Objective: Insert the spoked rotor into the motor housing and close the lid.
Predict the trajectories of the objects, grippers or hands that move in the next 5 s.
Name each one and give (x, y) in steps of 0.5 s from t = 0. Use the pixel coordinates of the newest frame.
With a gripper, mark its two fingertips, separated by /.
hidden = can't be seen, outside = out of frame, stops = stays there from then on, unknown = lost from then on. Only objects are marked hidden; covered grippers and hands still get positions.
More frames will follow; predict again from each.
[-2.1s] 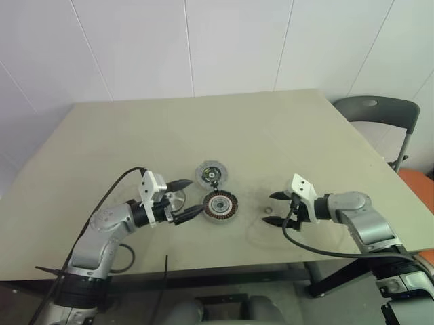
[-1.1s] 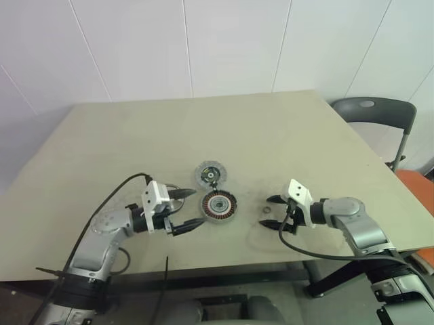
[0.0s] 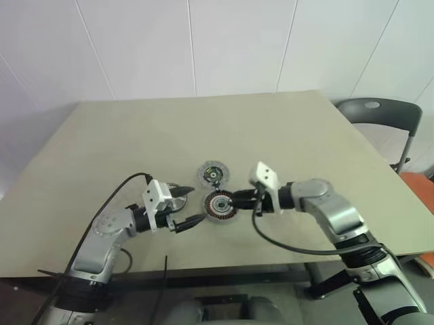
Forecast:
small metal ring: (231, 200) (226, 204) (221, 203) (221, 203) (221, 203) (222, 204) (221, 202) (222, 203) hidden hidden hidden
right gripper: (230, 196)/(228, 203) (224, 200)/(222, 207) (219, 199)/(217, 205) (218, 197)/(215, 207) (217, 195)/(213, 210) (216, 194)/(212, 213) (218, 199)/(218, 202) (222, 199)/(221, 202) (208, 204)/(207, 207) (209, 197)/(208, 200) (214, 199)/(213, 202)

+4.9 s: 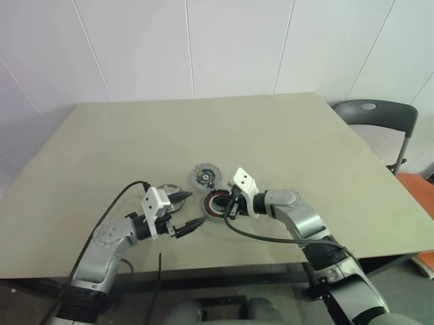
left gripper: (193, 194)/(206, 218) (193, 194)/(207, 219) (193, 194)/(207, 218) (193, 193)/(207, 218) (194, 192)/(208, 217) (195, 191)/(209, 216) (196, 191)/(210, 216) (196, 191)/(210, 216) (196, 191)/(210, 216) (196, 191)/(210, 216) (193, 186)/(208, 209)

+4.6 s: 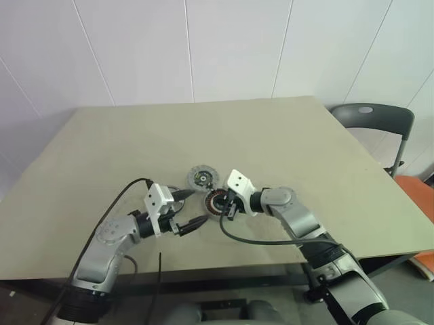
spoked metal rotor: (169, 200) (169, 200) (168, 200) (167, 201) (164, 201) (164, 201) (164, 201) (164, 201) (172, 188) (195, 169) (215, 184)
left gripper: (196, 191)/(210, 216) (193, 184)/(208, 207) (189, 177)/(206, 198) (165, 171)/(178, 183) (139, 184)/(142, 186) (144, 205)/(146, 207) (147, 203)/(149, 206) (150, 202)/(150, 205) (157, 191)/(158, 194) (179, 172)/(179, 175) (199, 185)/(199, 188)
right gripper: (214, 199)/(214, 202) (211, 191)/(210, 194) (207, 183)/(207, 185) (207, 178)/(207, 181) (212, 181)/(212, 183) (218, 181)/(218, 183) (218, 182)/(218, 184) (218, 180)/(218, 182) (223, 182)/(223, 184) (247, 194)/(247, 196) (252, 203)/(252, 205)

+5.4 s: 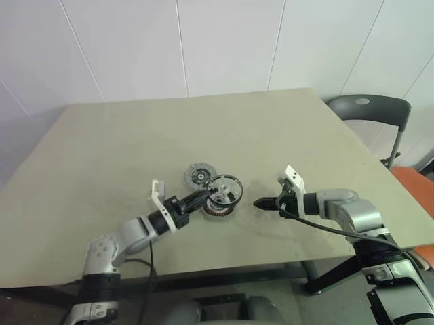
spoked metal rotor: (224, 191) (217, 194) (216, 196) (220, 198) (220, 198) (219, 199) (219, 199) (218, 199) (215, 200) (220, 202) (219, 202)
left gripper: (210, 190)/(210, 194) (201, 196)/(201, 199) (200, 196)/(199, 200) (204, 198)/(203, 202) (205, 198)/(203, 202) (204, 199)/(203, 202) (204, 199)/(202, 202) (203, 199)/(202, 202) (202, 193)/(202, 200) (189, 177)/(191, 179) (215, 177)/(216, 179)

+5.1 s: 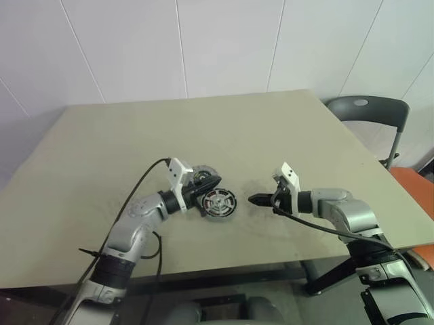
motor housing with copper coils: (219, 204) (219, 204) (219, 204) (220, 204) (219, 204) (220, 204) (220, 204) (220, 204) (222, 202) (227, 195) (228, 198)
round grey motor lid: (203, 178) (203, 178) (204, 178) (204, 178) (203, 178) (205, 177) (204, 177) (204, 177) (213, 174) (235, 164) (239, 172)
spoked metal rotor: (219, 202) (219, 202) (219, 202) (220, 202) (219, 202) (220, 202) (220, 202) (220, 202) (222, 199) (227, 193) (228, 196)
left gripper: (220, 177)/(221, 179) (223, 192)/(224, 194) (220, 198)/(221, 200) (217, 193)/(218, 195) (199, 199)/(200, 201) (186, 206)/(187, 208) (182, 201)/(183, 203) (180, 201)/(181, 203) (181, 199)/(182, 201) stops
right gripper: (248, 198)/(248, 200) (247, 199)/(247, 201) (247, 199)/(247, 201) (243, 199)/(243, 202) (232, 201)/(232, 204) (231, 200)/(232, 212) (231, 192)/(237, 219) (229, 192)/(239, 222) (229, 190)/(238, 217) (230, 186)/(236, 208) (231, 190)/(234, 213)

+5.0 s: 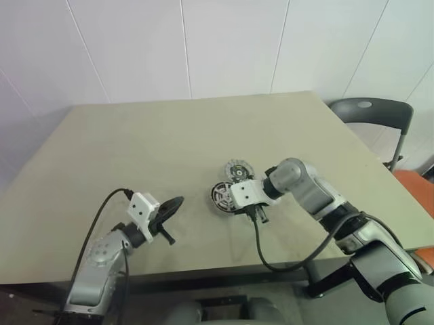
motor housing with copper coils: (228, 198) (236, 198) (224, 203) (210, 207) (201, 211) stops
round grey motor lid: (239, 172) (256, 181) (257, 201) (246, 201) (236, 198) (238, 199) (238, 200) (237, 199) (234, 196) (223, 193) (199, 209)
spoked metal rotor: (228, 196) (237, 196) (224, 202) (209, 205) (201, 209) (203, 210) (203, 211) (202, 211) (201, 210) (201, 210) hidden
right gripper: (231, 190)/(234, 213) (233, 195)/(235, 211) (216, 209)/(215, 215) (196, 201)/(197, 204) (184, 188)/(184, 190) (217, 160)/(218, 163) (254, 184)/(254, 187) (254, 192)/(255, 194) (250, 199)/(250, 202) (227, 191)/(228, 193) (203, 202)/(204, 205)

